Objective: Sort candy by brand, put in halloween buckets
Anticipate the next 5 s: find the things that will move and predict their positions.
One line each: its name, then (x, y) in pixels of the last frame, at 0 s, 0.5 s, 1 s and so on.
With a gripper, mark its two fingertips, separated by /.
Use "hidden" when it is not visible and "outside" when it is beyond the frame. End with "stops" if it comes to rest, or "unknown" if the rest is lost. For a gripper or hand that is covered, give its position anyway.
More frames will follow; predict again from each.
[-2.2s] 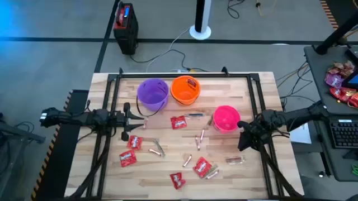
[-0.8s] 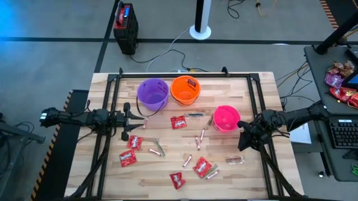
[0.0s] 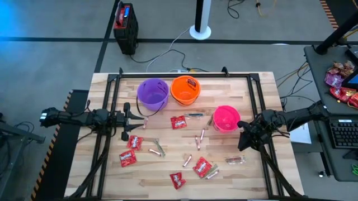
robot's left gripper: (144, 120)/(144, 124) (144, 120)/(144, 124) (144, 120)/(144, 124) (141, 113)/(140, 116) (135, 108)/(133, 112) (138, 108)/(137, 112) (146, 116)/(145, 120) (146, 118)/(144, 122) (147, 113)/(146, 118) (148, 114)/(147, 118) (152, 116)/(151, 120)
robot's right gripper: (240, 151)/(238, 150) (240, 151)/(238, 150) (240, 151)/(238, 149) (235, 146)/(234, 144) (239, 132)/(238, 130) (217, 114)/(217, 112) (208, 129)/(208, 126) (205, 148)/(204, 146) (202, 163)/(201, 160) (203, 166)/(199, 160) (201, 163)/(200, 162)

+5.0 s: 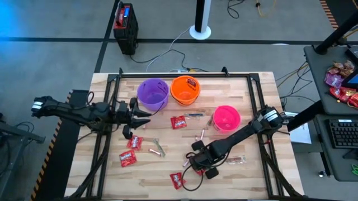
red Skittles packet: (201, 166) (199, 164) (198, 164) (198, 164) (197, 163) (195, 161) (199, 149) (219, 119) (221, 120) hidden (223, 122)
robot's left gripper: (152, 116)/(151, 120) (153, 116)/(152, 120) (153, 116)/(152, 120) (154, 117)/(154, 121) (156, 118)/(155, 122) (156, 118)/(155, 122) (156, 118)/(155, 122) (157, 118)/(157, 123) (158, 119)/(158, 123) (164, 130)/(164, 134) (178, 158)/(179, 163)
robot's right gripper: (201, 163)/(200, 162) (197, 158)/(197, 158) (196, 154)/(196, 153) (198, 161)/(195, 156) (197, 163)/(194, 156) (196, 159)/(195, 159) (197, 145)/(197, 144) (228, 109)/(228, 108) (227, 111)/(229, 110) (222, 115)/(226, 111) (220, 127)/(225, 121)

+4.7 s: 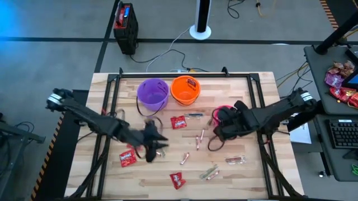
Smarties candy roll: (185, 159) (185, 159) hidden (185, 159) (178, 146) (163, 121) (150, 102) hidden hidden (152, 100) (152, 100)
robot's left gripper: (169, 143)/(169, 147) (183, 162)/(184, 167) (184, 156)/(187, 165) (184, 159)/(185, 160) (182, 151)/(182, 152) (160, 115)/(160, 116) (148, 98)/(149, 98) (152, 97)/(152, 98) (150, 91)/(151, 94) (150, 88)/(151, 90) (152, 95)/(153, 99)
robot's right gripper: (220, 120)/(224, 114) (221, 131)/(225, 124) (221, 131)/(225, 124) (220, 131)/(224, 124) (219, 132)/(224, 125) (217, 129)/(222, 122) (216, 112)/(221, 106) (214, 107)/(219, 101) (207, 111)/(211, 105) (197, 118)/(200, 111) (181, 126)/(182, 119)

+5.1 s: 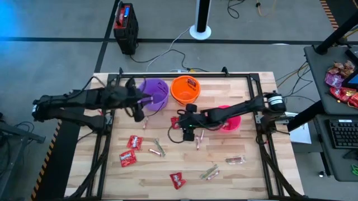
red Skittles packet: (178, 122) (178, 122) (178, 122) (187, 121) hidden hidden (224, 123) stops
robot's left gripper: (151, 97)/(152, 100) (150, 103)/(151, 107) (150, 103)/(151, 107) (150, 107)/(151, 111) (155, 114)/(155, 118) (155, 116)/(155, 119) (141, 116)/(143, 119) (144, 122)/(147, 126) (148, 124)/(150, 127) (147, 120)/(150, 123) (145, 123)/(149, 126)
robot's right gripper: (180, 126)/(180, 119) (178, 129)/(178, 122) (179, 126)/(179, 124) (181, 126)/(181, 126) (218, 113)/(218, 113) (221, 115)/(223, 112) (199, 102)/(201, 97) (200, 83)/(202, 78) (209, 56)/(212, 54) stops

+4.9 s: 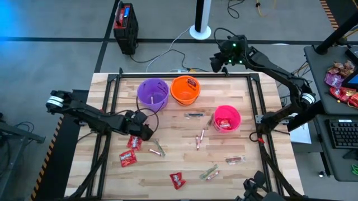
Smarties candy roll: hidden hidden hidden hidden hidden (151, 126) (152, 126) (153, 126) (155, 127) (150, 107) (148, 90)
robot's left gripper: (145, 121)/(148, 125) (147, 130)/(148, 131) (148, 130)/(148, 130) (148, 122)/(149, 122) (148, 131)/(151, 133) (151, 129)/(154, 130) (151, 126)/(154, 127) (153, 127)/(154, 127) (155, 128)/(155, 128) (150, 109)/(151, 110) (149, 88)/(150, 88)
robot's right gripper: (210, 58)/(213, 55) (210, 57)/(213, 55) (209, 59)/(212, 56) (208, 60)/(210, 57) (209, 57)/(212, 52) (211, 59)/(213, 54) (211, 60)/(213, 55) (211, 61)/(214, 56) (212, 62)/(214, 58) (212, 62)/(214, 57) (211, 68)/(213, 64)

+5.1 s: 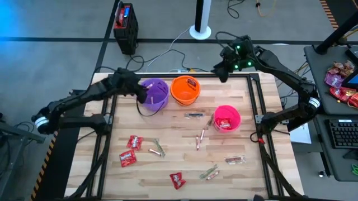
Smarties candy roll: (148, 87) (154, 93) (158, 98) (158, 98) (158, 98) (158, 98) (158, 98) (158, 98) (158, 98) hidden hidden
green wrapped candy stick: (159, 147) (159, 147) (159, 147) (159, 147) (160, 147) (161, 146) (166, 134) (177, 103) (185, 80) (185, 86) (184, 92)
robot's left gripper: (147, 89)/(148, 89) (145, 90)/(147, 93) (149, 112)/(148, 116) (157, 135)/(156, 139) (158, 142)/(156, 146) (160, 144)/(159, 146) (163, 143)/(163, 143) (171, 94)/(171, 94) (181, 83)/(181, 83) (182, 86)/(183, 88) (174, 91)/(175, 93)
robot's right gripper: (211, 72)/(213, 68) (209, 76)/(212, 73) (209, 79)/(211, 75) (209, 77)/(211, 72) (215, 74)/(217, 69) (216, 74)/(218, 69) (216, 74)/(219, 69) (215, 74)/(217, 69) (214, 74)/(217, 70) (215, 76)/(218, 72) (216, 78)/(219, 73)

